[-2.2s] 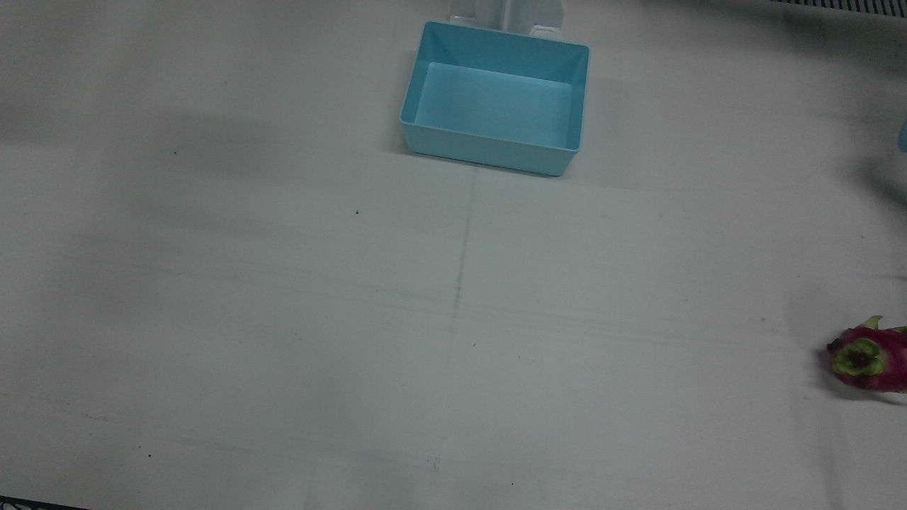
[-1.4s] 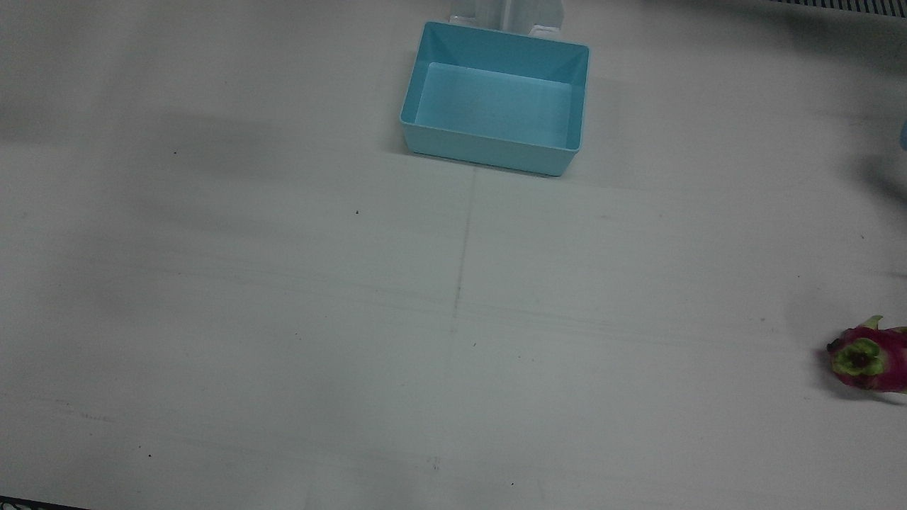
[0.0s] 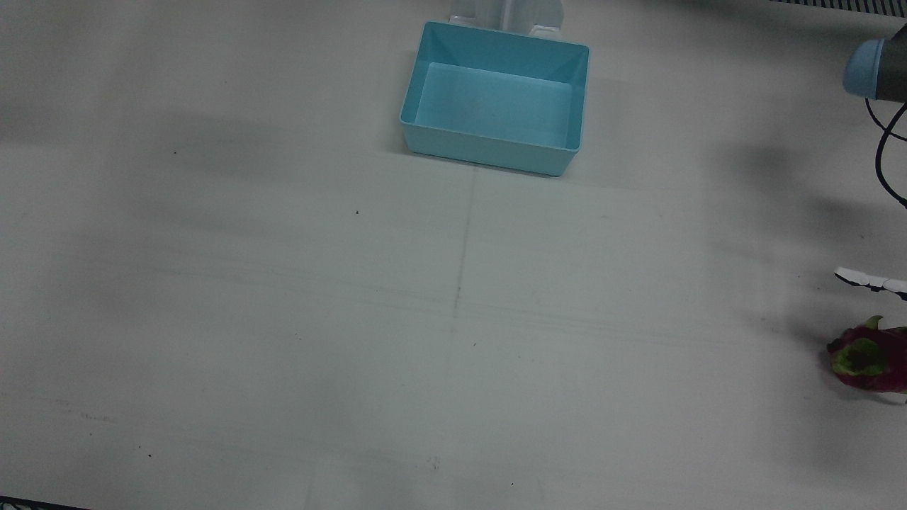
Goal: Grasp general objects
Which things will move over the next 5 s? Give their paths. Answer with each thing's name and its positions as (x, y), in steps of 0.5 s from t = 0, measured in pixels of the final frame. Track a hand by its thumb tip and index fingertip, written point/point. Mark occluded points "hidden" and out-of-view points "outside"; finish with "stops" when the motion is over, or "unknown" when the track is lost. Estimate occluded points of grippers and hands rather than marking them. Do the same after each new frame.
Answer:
pink dragon fruit: (872, 358) (872, 358) (872, 358) (872, 358) (872, 358) (872, 358) (872, 358) (872, 358) (866, 351) (858, 341) (814, 303)
five-fingered robot hand: (836, 272)/(906, 391) (842, 275)/(906, 396) (848, 277)/(906, 401) (850, 284)/(906, 409) (846, 295)/(902, 421) (841, 306)/(899, 433) (839, 309)/(892, 431) (838, 310)/(884, 426) (835, 313)/(874, 404) (831, 317)/(863, 380) (795, 273)/(805, 338)

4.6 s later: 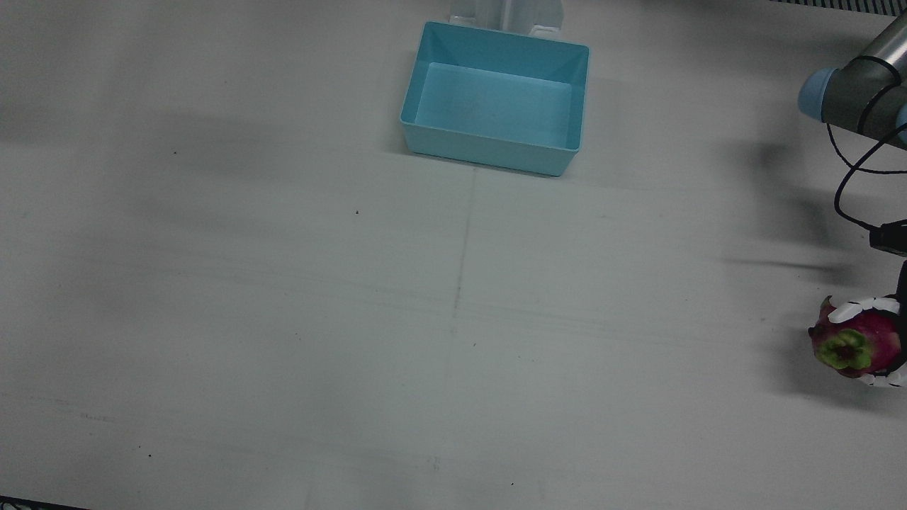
pink dragon fruit: (857, 340) (807, 297) (756, 254) (726, 198) (695, 142) (666, 97) (639, 65) (631, 54) (627, 46) stops
five-fingered robot hand: (830, 317)/(862, 377) (790, 266)/(795, 332) (749, 215)/(729, 287) (731, 161)/(694, 229) (713, 108)/(658, 172) (691, 65)/(627, 124) (663, 35)/(601, 90) (659, 22)/(593, 74) (658, 13)/(589, 62) (659, 5)/(583, 56) (663, 4)/(574, 68)

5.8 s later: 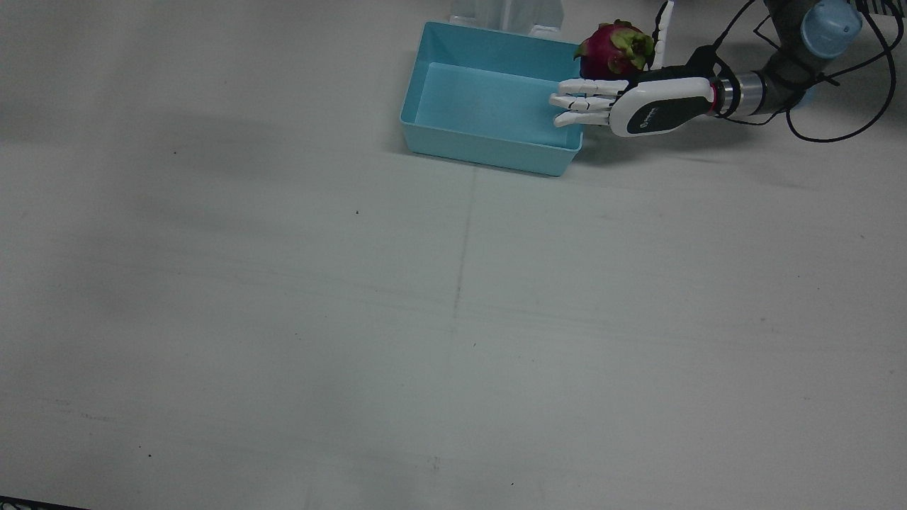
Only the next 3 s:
pink dragon fruit: (616, 54) (615, 53) (613, 51) (593, 42) (569, 30) stops
five-fingered robot hand: (669, 1)/(560, 86) (668, 1)/(559, 78) (668, 0)/(558, 70) (631, 0)/(529, 48) (586, 0)/(494, 23) (566, 0)/(481, 22) (552, 0)/(472, 26)

